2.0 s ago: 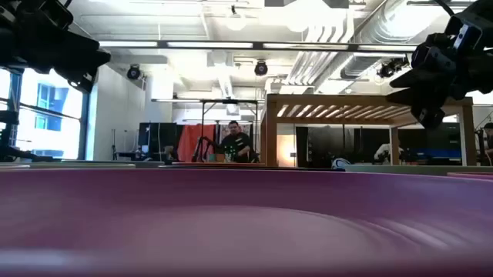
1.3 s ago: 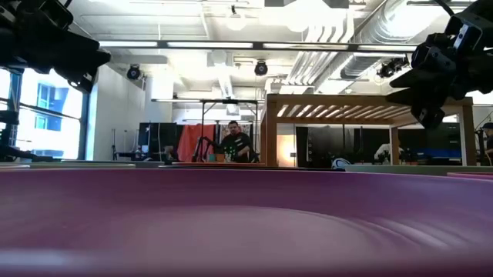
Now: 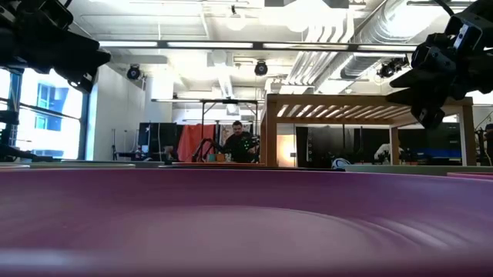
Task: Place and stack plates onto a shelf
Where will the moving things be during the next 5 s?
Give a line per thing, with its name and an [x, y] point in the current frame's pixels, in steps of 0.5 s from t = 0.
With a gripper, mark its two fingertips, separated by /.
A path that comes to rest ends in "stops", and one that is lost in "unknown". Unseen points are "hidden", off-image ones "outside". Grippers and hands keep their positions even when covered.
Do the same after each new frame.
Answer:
robot's left gripper: [109, 57]/[99, 48] [109, 57]/[99, 48] [109, 56]/[99, 47] [109, 57]/[101, 44] [112, 61]/[107, 47] [118, 55]/[114, 41] [125, 51]/[122, 38] [115, 5]/outside outside outside outside
robot's right gripper: [391, 87]/[387, 98] [391, 87]/[387, 98] [391, 87]/[387, 98] [391, 88]/[387, 97] [391, 88]/[387, 97] [390, 83]/[386, 93] [385, 49]/[380, 61] outside/[387, 5] outside outside [350, 14]/[351, 27]

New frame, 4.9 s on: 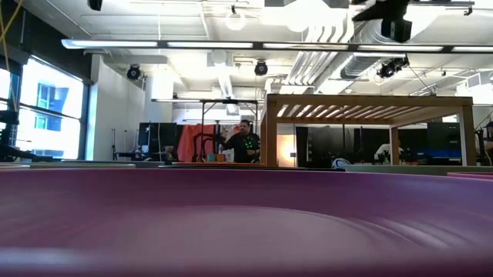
green plate: [431, 178] [431, 178] [431, 178] [431, 178] [432, 178] [434, 178] [433, 168] [416, 141] [383, 104] [343, 54] [317, 18]
robot's right gripper: [352, 7]/[352, 20] [358, 49]/[363, 61] [381, 115]/[387, 122] [394, 161]/[399, 163] [401, 184]/[405, 183] [406, 184]/[408, 183] [402, 167]/[402, 167] [374, 119]/[374, 119] [322, 36]/[322, 36] outside outside

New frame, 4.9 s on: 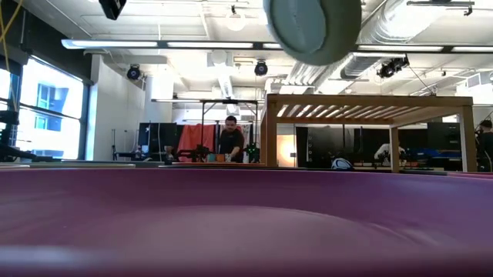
green plate: [312, 14] [335, 32] [356, 62] [374, 82] [388, 89] stops
robot's left gripper: outside outside outside outside outside outside outside [142, 33]/[144, 23] [128, 78]/[132, 73] [129, 117]/[135, 114] [130, 140]/[136, 139]
robot's right gripper: outside [318, 10]/[318, 10] [332, 53]/[332, 53] [357, 87]/[357, 87] [360, 97]/[360, 97] [357, 99]/[359, 98] [357, 95]/[362, 93] [334, 63]/[341, 64] [313, 37]/[318, 40] stops

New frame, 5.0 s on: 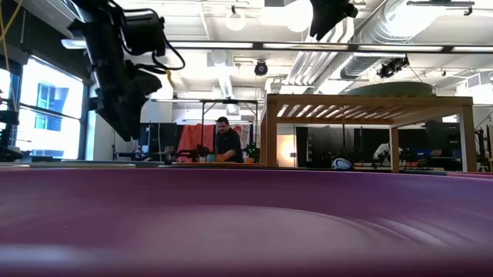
blue-grey plate: [112, 167] [112, 167] [112, 167] [120, 155] [128, 143] [149, 114] [194, 67] [211, 43] [221, 25] [221, 27] [225, 30]
robot's left gripper: [130, 140]/[136, 139] [132, 155]/[138, 155] [128, 169]/[134, 170] [131, 170]/[131, 170] [143, 140]/[143, 140] [146, 107]/[146, 107] [173, 59]/[173, 59] [181, 32]/[181, 32] [179, 26]/[179, 26] stops
robot's right gripper: [312, 38]/[316, 40] [311, 38]/[316, 40] [311, 38]/[316, 40] [311, 38]/[316, 40] [310, 37]/[315, 40] [308, 34]/[314, 38] [304, 25]/[311, 31] [292, 20]/[301, 26] [271, 31]/[281, 37] [273, 37]/[274, 37] [274, 37]/[274, 37]

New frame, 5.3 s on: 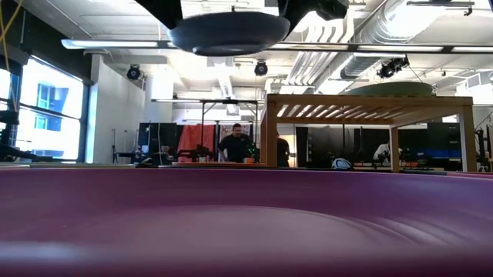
blue-grey plate: [229, 34] [256, 45] [292, 48] [320, 54] [346, 61] [371, 71] [382, 82] [383, 86] stops
robot's left gripper: [181, 28]/[175, 30] [180, 30]/[170, 32] [179, 40]/[171, 41] [182, 57]/[177, 58] [182, 65]/[178, 67] [182, 66]/[179, 68] [182, 66]/[179, 68] [182, 66]/[179, 68] [182, 66]/[179, 68] [178, 85]/[174, 85] [172, 114]/[165, 113]
robot's right gripper: [280, 40]/[280, 40] [296, 45]/[296, 45] [325, 35]/[325, 35] [348, 31]/[348, 31] [374, 45]/[374, 45] [414, 62]/[414, 62] [423, 79]/[423, 79] [422, 78]/[425, 79] [416, 76]/[425, 79] [374, 36]/[379, 43] outside

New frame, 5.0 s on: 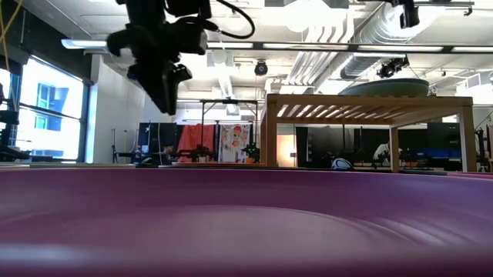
black plate: [233, 175] [233, 175] [233, 175] [233, 175] [217, 175] [196, 153] [192, 92] [205, 69] [209, 68] [217, 61] [230, 52]
robot's left gripper: [172, 114]/[165, 113] [168, 112]/[155, 110] [176, 136]/[162, 137] [169, 175]/[154, 178] [166, 180]/[162, 181] [136, 151]/[135, 151] [128, 89]/[128, 89] [137, 73]/[137, 73] [144, 71]/[144, 71] [150, 68]/[150, 68] [166, 63]/[166, 63]
robot's right gripper: outside outside outside outside outside outside outside/[282, 3] [273, 33]/[278, 44] [284, 56]/[291, 67] stops

